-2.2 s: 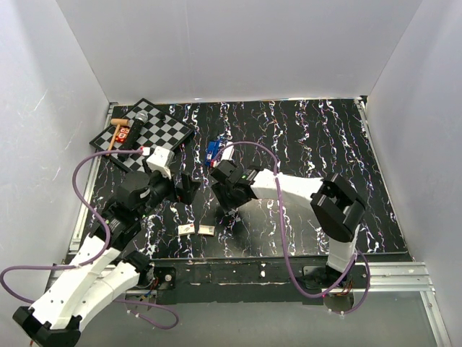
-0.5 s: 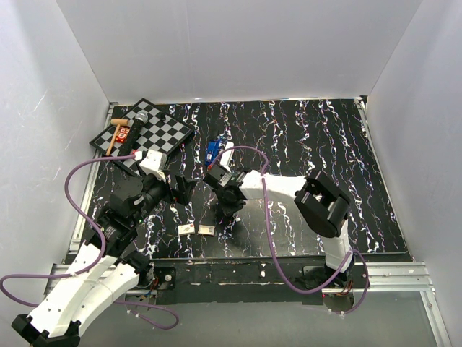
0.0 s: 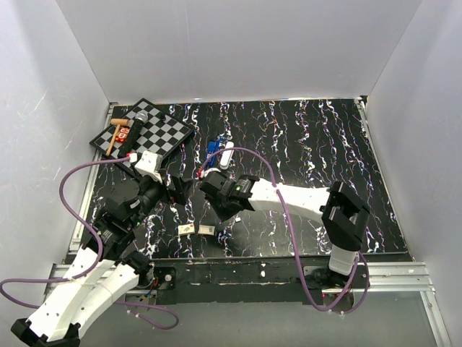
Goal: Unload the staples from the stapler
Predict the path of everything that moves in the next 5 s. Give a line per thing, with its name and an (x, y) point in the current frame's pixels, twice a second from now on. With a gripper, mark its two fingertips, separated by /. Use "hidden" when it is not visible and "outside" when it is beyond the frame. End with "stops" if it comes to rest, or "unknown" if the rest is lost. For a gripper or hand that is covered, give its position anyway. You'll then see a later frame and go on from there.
robot's left gripper: (169, 171)/(193, 179) (162, 170)/(187, 177) stops
robot's right gripper: (221, 216)/(226, 214) (214, 226)/(217, 222) (206, 231)/(208, 226) (205, 232)/(207, 228) (203, 234)/(205, 230) (204, 231)/(205, 227) (202, 230)/(205, 225) (202, 231)/(205, 224) (206, 217)/(212, 208) (231, 211)/(243, 204) (231, 219)/(244, 214)

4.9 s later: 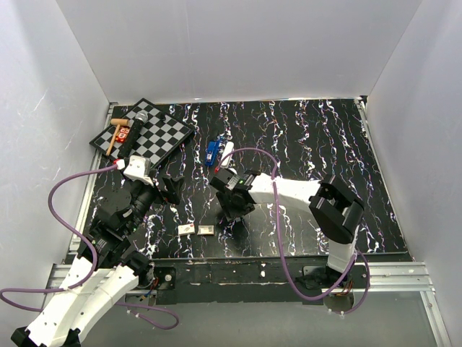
robot's right gripper: (231, 219)/(244, 213) (232, 219)/(243, 215) (235, 221)/(243, 218) (237, 220)/(240, 219) (233, 215)/(236, 213) (216, 222)/(219, 219) (211, 230)/(212, 226) (205, 230)/(207, 226) stops

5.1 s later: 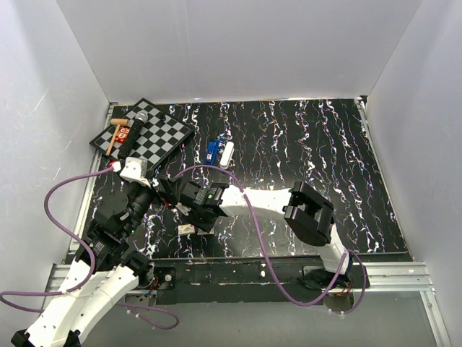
robot's left gripper: (156, 170)/(182, 176) (155, 170)/(181, 176) (153, 181)/(178, 179) (174, 198)/(174, 198) (172, 221)/(172, 221) (173, 236)/(173, 236) (176, 235)/(176, 235) (177, 234)/(177, 234) (180, 229)/(180, 229) stops
robot's right gripper: (204, 230)/(207, 224) (206, 227)/(210, 220) (217, 225)/(223, 219) (225, 223)/(232, 218) (225, 227)/(232, 221) (225, 230)/(231, 225) (221, 230)/(228, 226) (216, 230)/(223, 227) (211, 229)/(217, 227) stops

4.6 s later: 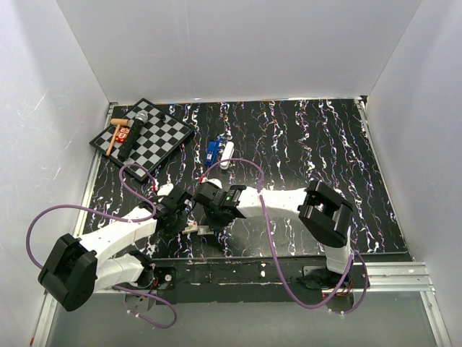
small silver staple strip: (204, 231) (204, 232) (205, 231) (206, 229) (209, 226) (209, 225) stops
robot's right gripper: (212, 228)/(214, 227) (212, 227)/(213, 227) (213, 226)/(213, 226) (215, 223)/(215, 223) (220, 220)/(220, 220) (220, 220)/(220, 220) (220, 220)/(220, 220) (218, 220)/(218, 220) stops

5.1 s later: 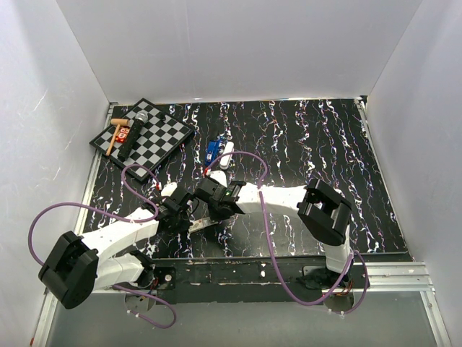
white staple box sleeve: (196, 226) (196, 226) (196, 226) (196, 228) (196, 230) (195, 232) (196, 233) (197, 233) stops
robot's left gripper: (187, 228)/(187, 228) (187, 228)/(187, 228) (187, 228)/(187, 228) (186, 229)/(186, 229) (186, 229)/(186, 229) (185, 232)/(185, 232) (187, 236)/(187, 236) (184, 235)/(184, 235) (185, 236)/(185, 236) (192, 243)/(192, 243) (192, 242)/(192, 242)

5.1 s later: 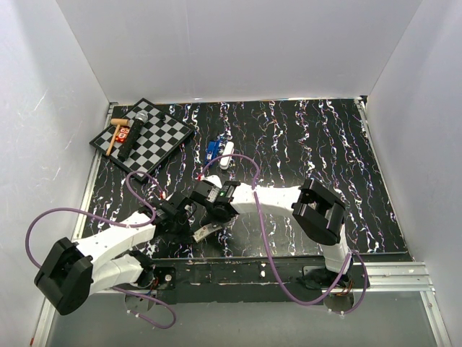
white staple box sleeve: (201, 233) (201, 233) (203, 233) (205, 232) (208, 233) stops
robot's left gripper: (192, 241)/(192, 241) (193, 239)/(193, 239) (195, 235)/(195, 235) (197, 232)/(197, 232) (196, 231)/(196, 231) (199, 228)/(199, 228) (202, 232)/(202, 232) (201, 232)/(201, 232) (205, 231)/(205, 231) (205, 231)/(205, 231) (202, 226)/(202, 226)
robot's right gripper: (220, 223)/(220, 223) (220, 222)/(220, 222) (217, 226)/(217, 226) (217, 228)/(217, 228) (222, 232)/(228, 230) (238, 227)/(238, 227) (231, 233)/(231, 233) (228, 233)/(228, 233) (225, 233)/(225, 233) (221, 234)/(221, 234) (232, 221)/(232, 221)

